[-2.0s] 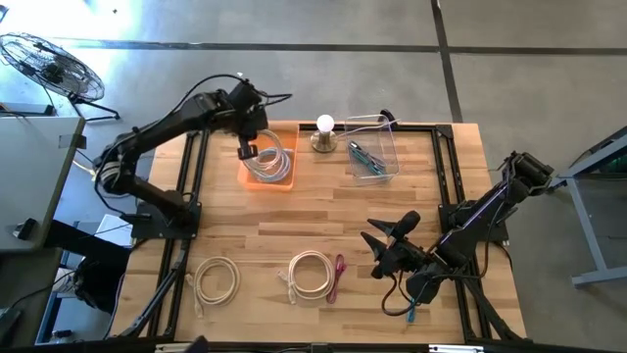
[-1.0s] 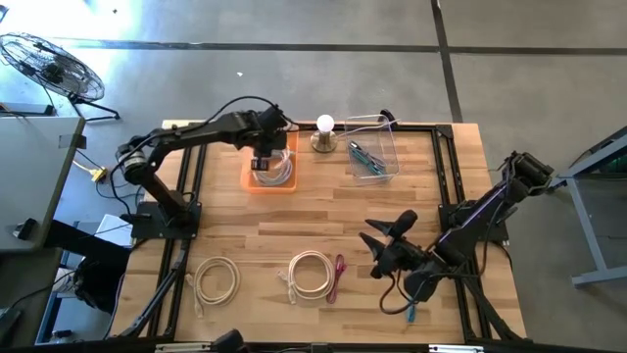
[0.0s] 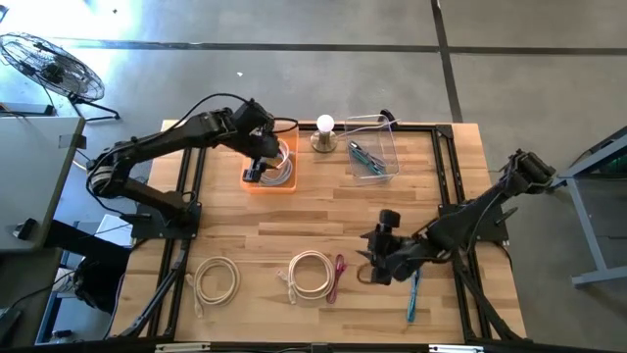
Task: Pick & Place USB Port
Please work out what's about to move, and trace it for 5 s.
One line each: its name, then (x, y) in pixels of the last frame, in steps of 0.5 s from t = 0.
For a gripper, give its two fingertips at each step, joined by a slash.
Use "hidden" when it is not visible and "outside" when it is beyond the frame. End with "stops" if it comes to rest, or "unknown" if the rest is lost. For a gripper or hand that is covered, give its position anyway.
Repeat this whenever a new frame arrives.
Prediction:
teal bundled cable: (413, 295) (413, 295) (413, 295) (413, 295) (413, 295) (410, 291) (407, 287) (404, 282) (362, 232) (360, 184) hidden
robot's left gripper: (281, 153)/(277, 168) (285, 166)/(280, 180) (284, 178)/(278, 192) (283, 183)/(276, 196) (283, 183)/(276, 196) (283, 183)/(276, 196) (284, 186)/(276, 200) stops
robot's right gripper: (359, 251)/(361, 238) (381, 266)/(387, 259) (409, 290)/(417, 286) (416, 291)/(424, 288) (414, 293)/(422, 290) (412, 296)/(420, 293) (414, 295)/(416, 294) (399, 275)/(400, 274) (375, 229)/(376, 228) (369, 161)/(370, 160) (384, 148)/(389, 142)

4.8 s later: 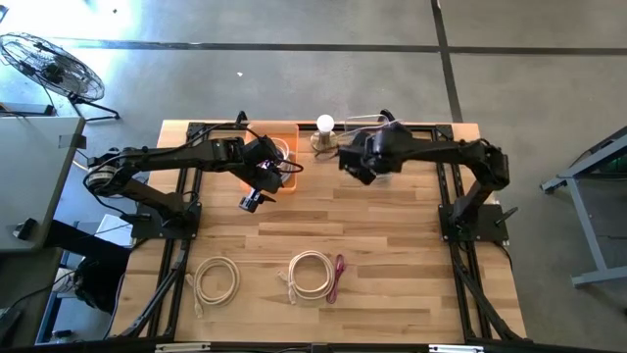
white coiled cable: (310, 276) (310, 276) (310, 276) (310, 276) (310, 276) (310, 276) (310, 276) (312, 279) (315, 261) (318, 244) (325, 229)
pink bundled cable: (336, 278) (336, 278) (336, 278) (336, 278) (336, 278) (336, 278) (336, 278) (341, 275) (346, 270) (351, 266) (351, 266)
robot's left gripper: (283, 187)/(276, 201) (280, 192)/(273, 205) (283, 191)/(276, 203) (283, 191)/(276, 204) (283, 195)/(276, 208) (285, 195)/(278, 208) (285, 196)/(278, 209) (290, 201)/(283, 214) (299, 216)/(291, 230) (311, 208)/(307, 224) (311, 217)/(306, 234)
robot's right gripper: (382, 150)/(384, 147) (378, 152)/(383, 143) (349, 193)/(352, 181) (327, 243)/(327, 231) (324, 256)/(323, 245) (322, 268)/(320, 257) (319, 265)/(318, 254) (315, 262)/(314, 259) (317, 248)/(317, 247) (329, 228)/(330, 226) (344, 220)/(344, 218)

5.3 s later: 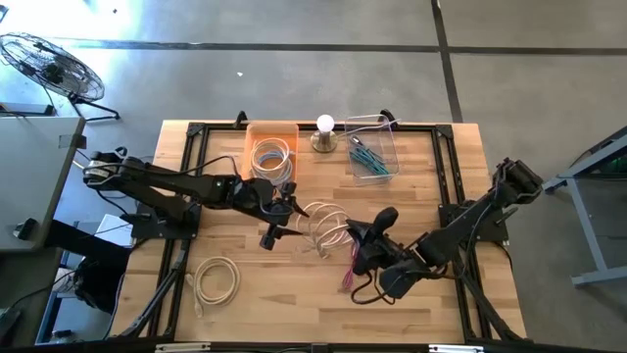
white coiled cable: (325, 228) (328, 226) (328, 226) (314, 216) (306, 215) (304, 215) (307, 212) (310, 199) (287, 148) (277, 145) (276, 148)
robot's left gripper: (309, 218)/(303, 234) (297, 206)/(292, 224) (297, 208)/(291, 226) (297, 211)/(290, 229) (304, 225)/(296, 241) (308, 228)/(299, 243) (302, 234)/(300, 236) (306, 222)/(305, 224) (285, 162)/(285, 164) (276, 157)/(276, 159) (273, 152)/(272, 158)
robot's right gripper: (346, 223)/(347, 221) (347, 223)/(347, 222) (347, 227)/(348, 226) (329, 215)/(330, 214) (321, 208)/(322, 207) (316, 206)/(317, 204) (317, 208)/(318, 204) (328, 231)/(331, 221) (342, 229)/(347, 219) stops

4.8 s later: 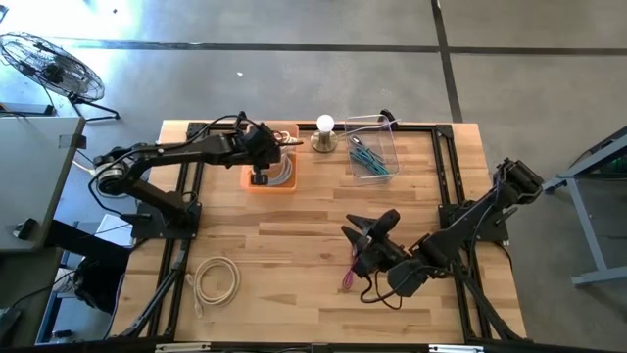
white coiled cable: (215, 282) (215, 282) (215, 282) (215, 282) (215, 282) (215, 282) (214, 282) (235, 279) (255, 257) (272, 206) (273, 185)
robot's left gripper: (272, 153)/(272, 156) (270, 149)/(269, 160) (259, 160)/(256, 179) (240, 209)/(233, 230) (221, 241)/(216, 261) (225, 255)/(218, 274) (229, 255)/(227, 271) (236, 261)/(236, 263) (268, 243)/(267, 245) (278, 183)/(277, 185) (271, 120)/(271, 123)
robot's right gripper: (343, 227)/(347, 217) (343, 225)/(348, 215) (344, 225)/(349, 215) (344, 231)/(348, 220) (343, 240)/(347, 228) (341, 239)/(344, 228) (339, 244)/(343, 231) (342, 250)/(346, 237) (342, 252)/(346, 240) (343, 252)/(346, 240) (345, 248)/(348, 236)

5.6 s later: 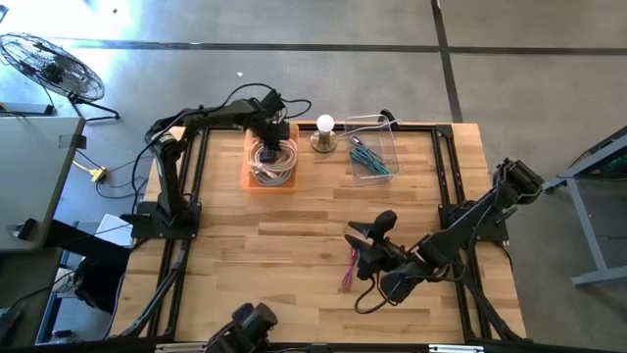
pink bundled cable: (351, 266) (351, 266) (351, 266) (351, 266) (351, 266) (351, 266) (351, 266) (351, 266) hidden (350, 213) (368, 142)
robot's left gripper: (279, 150)/(279, 151) (266, 124)/(266, 130) (264, 122)/(264, 132) (261, 126)/(259, 137) (272, 174)/(267, 186) (280, 196)/(273, 208) (281, 188)/(275, 200) (284, 191)/(278, 202) (281, 197)/(275, 208) (275, 210)/(267, 222) (264, 189)/(258, 202)
robot's right gripper: (346, 234)/(349, 223) (345, 234)/(348, 223) (344, 234)/(347, 223) (346, 233)/(350, 222) (361, 272)/(356, 259) (360, 269)/(354, 258) (360, 275)/(354, 265) (356, 276)/(349, 266) (347, 270)/(346, 269) (344, 227)/(344, 227) (370, 137)/(370, 137)

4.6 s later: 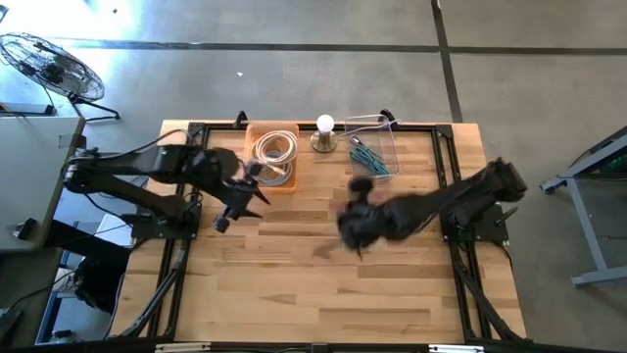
pink bundled cable: (350, 213) (370, 138) (374, 150) (367, 157) stops
robot's left gripper: (271, 206)/(264, 217) (263, 190)/(258, 203) (260, 201)/(253, 212) (251, 195)/(246, 207) (218, 166)/(217, 180) (199, 180)/(198, 192) (203, 199)/(203, 200) (225, 199)/(225, 199) (237, 208)/(237, 208) (246, 215)/(246, 215) (245, 221)/(245, 221)
robot's right gripper: (346, 205)/(346, 205) (368, 136)/(368, 136) (368, 143)/(369, 143) (368, 144)/(375, 136) (391, 140)/(396, 129) (431, 159)/(431, 158) (417, 190)/(417, 190) (403, 196)/(403, 196) (388, 203)/(388, 203) (387, 216)/(387, 216) (386, 219)/(386, 219)

